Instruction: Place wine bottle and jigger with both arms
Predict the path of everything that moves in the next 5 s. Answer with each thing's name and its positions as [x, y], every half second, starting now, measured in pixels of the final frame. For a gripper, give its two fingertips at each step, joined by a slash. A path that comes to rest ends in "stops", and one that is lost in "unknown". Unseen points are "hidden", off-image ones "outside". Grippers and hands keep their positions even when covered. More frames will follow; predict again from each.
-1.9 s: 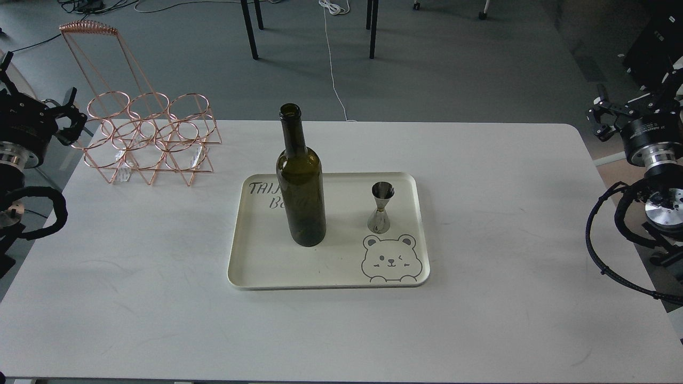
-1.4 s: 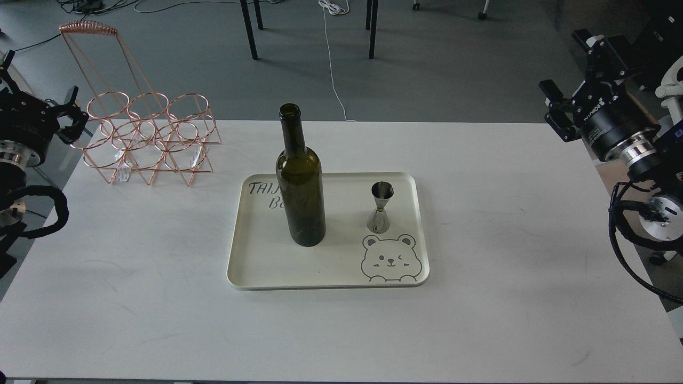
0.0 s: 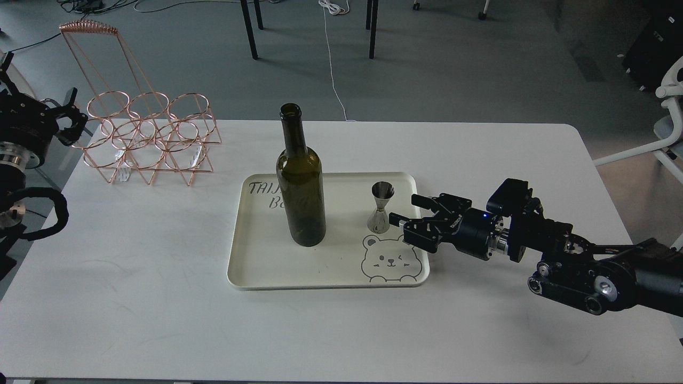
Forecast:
steel jigger: [381, 207] [381, 207] [381, 208] [382, 209] [393, 204] [432, 179] [487, 184] [511, 204] [508, 212] [505, 216] [503, 217]
robot's left gripper: [8, 58]/[67, 87] [5, 58]/[65, 87] [3, 62]/[63, 91] [2, 60]/[62, 89] outside/[59, 85] outside/[54, 83] outside/[58, 83] outside/[61, 82] outside/[56, 79] outside/[56, 74] outside/[53, 72]
robot's right gripper: [392, 220]/[411, 204] [370, 211]/[388, 196] [367, 211]/[379, 201] [368, 207]/[370, 205] [373, 188]/[374, 187] [405, 159]/[407, 158] [484, 161]/[486, 161] [496, 183]/[500, 182] [493, 195]/[504, 191] [490, 200]/[509, 194] [492, 205]/[520, 195]

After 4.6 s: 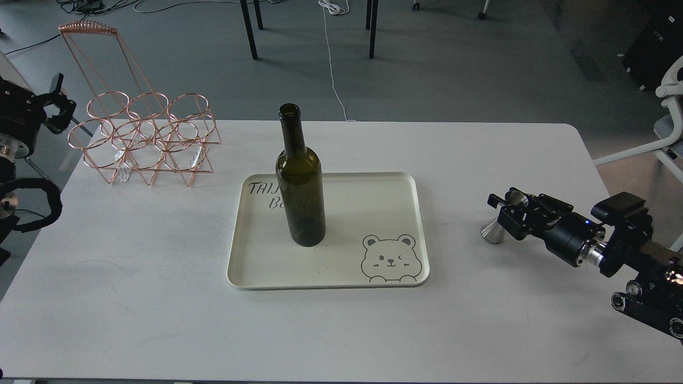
dark green wine bottle: [302, 185] [302, 185] [302, 185] [302, 185] [302, 185] [302, 185] [302, 185] [302, 185] [301, 182] [289, 165] [210, 91]
robot's left gripper: outside/[55, 74] outside/[53, 72] outside/[48, 71] outside/[60, 24] [152, 28]/[155, 68] [242, 142]/[216, 131] [294, 154]/[269, 127] [312, 145]/[290, 125] [310, 135]/[299, 126] [295, 117]/[289, 111] [207, 24]/[201, 19]
robot's right gripper: [491, 200]/[511, 194] [495, 208]/[523, 198] [554, 142]/[586, 139] [588, 16]/[599, 43] [664, 12]/[626, 57] outside/[659, 88] outside/[656, 87] outside/[661, 85] outside/[662, 84] outside/[664, 84] outside/[669, 82]

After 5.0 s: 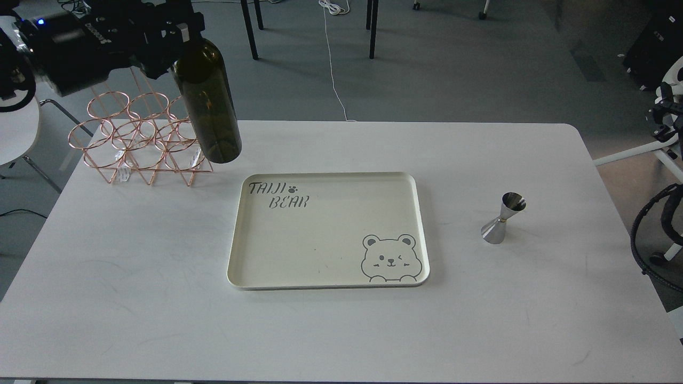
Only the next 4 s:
dark green wine bottle: [203, 84] [163, 65] [158, 67] [153, 75] [161, 87] [170, 109] [168, 120] stops
robot's left gripper: [200, 15]/[193, 10] outside outside [136, 3]/outside [149, 21]/[142, 18] [163, 51]/[151, 45] [170, 54]/[136, 40] outside outside
robot's right gripper: outside/[669, 81] outside/[670, 78] outside/[670, 79] outside/[669, 80] outside/[668, 81] outside/[669, 81] outside/[669, 80] outside/[668, 80] outside/[674, 53]

